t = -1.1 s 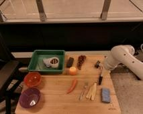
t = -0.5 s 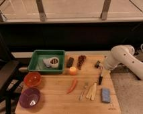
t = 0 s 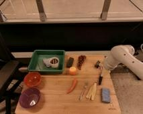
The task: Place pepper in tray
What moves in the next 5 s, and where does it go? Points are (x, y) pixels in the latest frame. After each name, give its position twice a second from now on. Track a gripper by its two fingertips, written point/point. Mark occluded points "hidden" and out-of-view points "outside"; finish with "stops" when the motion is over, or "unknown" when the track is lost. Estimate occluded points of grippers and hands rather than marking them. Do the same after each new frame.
red chili pepper: (73, 87) (73, 87) (73, 87) (73, 87) (73, 87) (73, 87) (73, 87) (73, 87) (73, 87) (73, 87) (74, 80)
robot's right gripper: (101, 77)/(99, 66) (101, 77)/(99, 66) (101, 77)/(99, 66) (98, 77)/(94, 66) (87, 78)/(80, 68) (82, 80)/(73, 71) (80, 82)/(71, 75) (79, 86)/(69, 80) (77, 89)/(69, 84) (74, 86)/(73, 86) (75, 81)/(74, 80)

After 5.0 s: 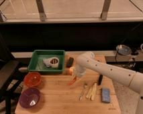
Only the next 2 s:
red chili pepper: (74, 80) (72, 71) (70, 63) (70, 58) (65, 53)
robot's right gripper: (75, 81)/(74, 80) (73, 68)/(73, 67) (71, 59)/(71, 59) (72, 59)/(71, 59) (68, 53)/(67, 52)

